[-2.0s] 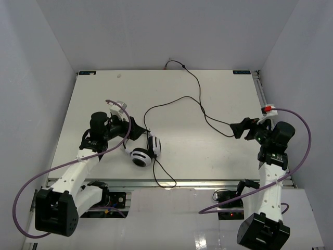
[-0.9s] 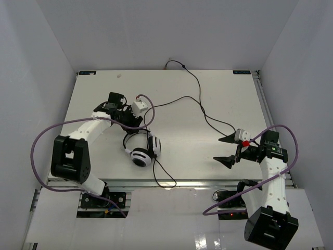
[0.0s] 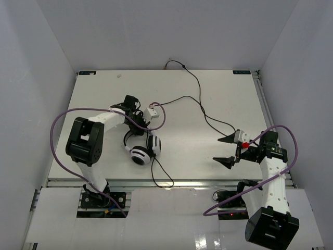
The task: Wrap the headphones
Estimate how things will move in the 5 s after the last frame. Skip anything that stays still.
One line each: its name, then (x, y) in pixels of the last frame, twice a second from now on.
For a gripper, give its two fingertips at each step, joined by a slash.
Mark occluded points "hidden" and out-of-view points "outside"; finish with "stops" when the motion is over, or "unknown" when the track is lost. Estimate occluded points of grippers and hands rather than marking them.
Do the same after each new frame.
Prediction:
white and black headphones: (143, 147) (142, 146) (142, 146) (143, 145) (148, 142) (152, 134) (155, 142) (158, 150) (159, 145) (158, 131) (156, 109)
black headphone cable: (183, 116) (183, 116) (183, 116) (183, 116) (186, 115) (188, 112) (189, 115) (190, 119) (185, 119) (180, 118) (170, 118)
robot's left gripper: (142, 134)/(143, 135) (132, 131)/(132, 131) (124, 122)/(138, 128) (134, 127)/(140, 130) (138, 130)/(138, 130) (135, 129)/(135, 129) (138, 137)/(138, 137) (142, 139)/(142, 139) (143, 133)/(143, 133) (140, 117)/(140, 117) (133, 103)/(133, 103)
robot's right gripper: (213, 157)/(217, 140) (213, 156)/(218, 139) (213, 155)/(218, 139) (213, 154)/(218, 138) (213, 154)/(218, 138) (208, 150)/(211, 132) (181, 122)/(182, 106) (161, 132)/(155, 116) (142, 138)/(137, 126) (154, 136)/(154, 136) (171, 146)/(171, 146)

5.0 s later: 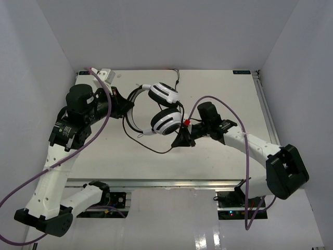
white and black headphones: (156, 109) (154, 96) (152, 84) (147, 75) (151, 104) (168, 138) (171, 140) (173, 129) (173, 119) (178, 99) (186, 73)
black headphone cable: (170, 118) (173, 112) (175, 106) (173, 102) (174, 110) (183, 119) (187, 118) (190, 114) (191, 111) (189, 102) (184, 87)
robot's left gripper: (133, 103)/(133, 103) (126, 86)/(126, 86) (124, 83)/(124, 83) (119, 75)/(120, 75) (126, 112)/(126, 112) (151, 130)/(151, 130) (152, 128)/(152, 128) (150, 121)/(151, 121) (150, 110)/(150, 110) (153, 86)/(153, 86) (157, 65)/(157, 65)
robot's right gripper: (171, 146)/(171, 146) (183, 149)/(183, 148) (187, 162)/(187, 161) (193, 158)/(193, 158) (187, 118)/(187, 118) (179, 105)/(179, 105) (189, 98)/(189, 98) (192, 99)/(192, 99) (190, 105)/(190, 104) (180, 123)/(180, 119) (172, 141)/(168, 131)

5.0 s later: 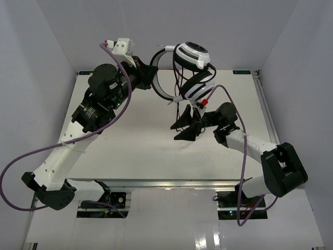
white and black headphones: (186, 73) (173, 62) (157, 82) (165, 123) (181, 142) (187, 131) (208, 81) (193, 61) (169, 66) (159, 53) (168, 106)
black headphone cable: (184, 87) (179, 91) (173, 109) (179, 118) (191, 122) (191, 119) (196, 90) (191, 81) (177, 83) (171, 77) (175, 99)
robot's left gripper: (157, 67)/(157, 67) (146, 55)/(146, 55) (129, 72)/(129, 72) (148, 118)/(148, 118) (161, 132)/(161, 132) (165, 121)/(166, 121) (182, 65)/(182, 65) (162, 49)/(162, 49) (139, 57)/(139, 57) (126, 48)/(126, 48) (145, 97)/(145, 97)
robot's right gripper: (173, 138)/(170, 128) (178, 163)/(173, 154) (166, 131)/(166, 131) (187, 104)/(187, 104) (200, 95)/(200, 95) (181, 117)/(182, 117) (170, 131)/(169, 127) (174, 150)/(173, 146) (178, 148)/(178, 147) (180, 140)/(180, 140) (195, 102)/(195, 102)

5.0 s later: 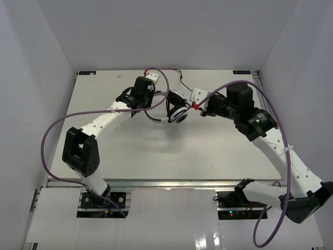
white and black headphones: (168, 106) (182, 132) (184, 132) (197, 108) (199, 85) (182, 60) (172, 52) (166, 48) (161, 56) (158, 81) (156, 77)
black headphone cable: (175, 99) (186, 119) (187, 118) (193, 102) (190, 97) (180, 79) (174, 73) (170, 72) (168, 77) (167, 93) (166, 89)
robot's left gripper: (146, 101)/(146, 101) (161, 120)/(161, 120) (164, 121)/(164, 121) (174, 93)/(174, 93) (174, 64)/(174, 64) (150, 48)/(150, 48) (145, 43)/(145, 43) (144, 41)/(145, 41) (126, 56)/(126, 56) (134, 92)/(134, 92) (130, 78)/(130, 78)
robot's right gripper: (195, 101)/(195, 101) (196, 95)/(196, 94) (197, 106)/(197, 105) (182, 113)/(182, 112) (176, 118)/(176, 118) (177, 143)/(176, 141) (174, 158)/(173, 155) (174, 168)/(172, 165) (173, 150)/(173, 150) (190, 128)/(190, 128) (194, 139)/(194, 138)

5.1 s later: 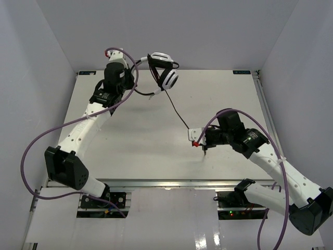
white and black headphones: (156, 73) (171, 95) (177, 121) (193, 148) (191, 134) (200, 116) (205, 99) (199, 89) (186, 81) (163, 76) (168, 87)
black headphone cable: (166, 86) (177, 103) (185, 120) (194, 141) (194, 129) (197, 116) (198, 98) (195, 89) (185, 85) (167, 79) (169, 88)
robot's left gripper: (133, 77)/(133, 77) (152, 98)/(152, 98) (159, 116)/(159, 116) (177, 135)/(177, 135) (171, 123)/(171, 123) (182, 98)/(182, 98) (183, 81)/(183, 81) (172, 74)/(172, 74) (157, 72)/(157, 72) (138, 77)/(138, 77) (144, 92)/(144, 92)
robot's right gripper: (193, 139)/(193, 139) (195, 112)/(195, 111) (206, 103)/(206, 102) (204, 97)/(204, 97) (199, 112)/(199, 111) (181, 118)/(181, 115) (178, 127)/(177, 123) (180, 132)/(180, 128) (181, 130)/(181, 130) (185, 123)/(185, 123) (196, 122)/(196, 122)

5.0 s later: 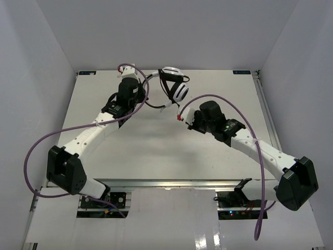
white and black headphones: (168, 87) (175, 116) (178, 135) (174, 139) (168, 141) (169, 141) (169, 144) (170, 145) (170, 148) (171, 148) (173, 149)
black headphone cable: (169, 88) (178, 116) (182, 134) (177, 138) (172, 141) (172, 141) (172, 143) (173, 144) (173, 146) stops
robot's left gripper: (144, 91)/(144, 91) (155, 118)/(155, 118) (163, 130)/(163, 130) (159, 133)/(159, 133) (151, 137)/(151, 137) (151, 137)/(151, 137) (152, 138)/(152, 138) (153, 139)/(153, 139) (154, 141)/(154, 141) (156, 142)/(156, 142) (156, 143)/(156, 143)
robot's right gripper: (194, 123)/(194, 122) (203, 119)/(203, 119) (191, 125)/(191, 124) (181, 123)/(180, 122) (175, 127)/(169, 115) (175, 125)/(167, 111) (178, 135)/(166, 122) (178, 131)/(167, 117) (177, 138)/(164, 125) (173, 137)/(163, 123) (177, 138)/(168, 124)

